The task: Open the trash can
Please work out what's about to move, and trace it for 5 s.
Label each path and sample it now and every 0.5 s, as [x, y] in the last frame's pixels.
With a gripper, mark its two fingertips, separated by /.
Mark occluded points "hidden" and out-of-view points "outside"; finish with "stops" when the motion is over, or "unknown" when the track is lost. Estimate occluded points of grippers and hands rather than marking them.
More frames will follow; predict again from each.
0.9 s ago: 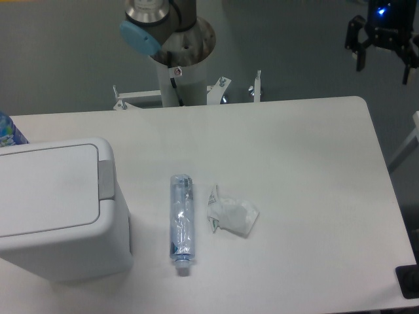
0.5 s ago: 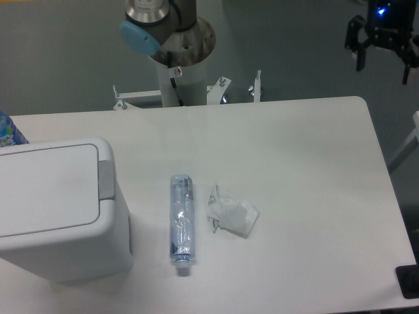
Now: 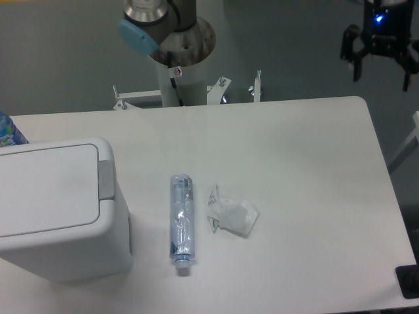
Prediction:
gripper: [411, 85]/[364, 77] [372, 117]/[320, 121] [303, 149]/[255, 158] [239, 164]/[192, 171] [189, 172]/[141, 177] [170, 176]/[121, 179] [163, 180]/[114, 182] [161, 183]/[112, 185] stops

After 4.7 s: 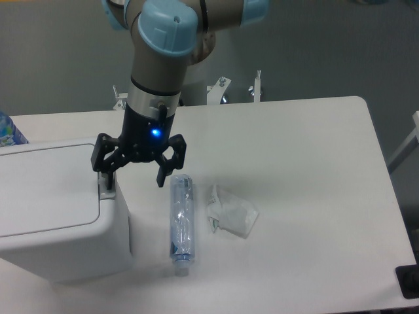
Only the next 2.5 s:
gripper: [158, 184]/[110, 186] [158, 185]/[110, 187] [159, 185]/[110, 187] [176, 183]/[125, 188] [260, 167]/[210, 180] [331, 130]/[280, 138]

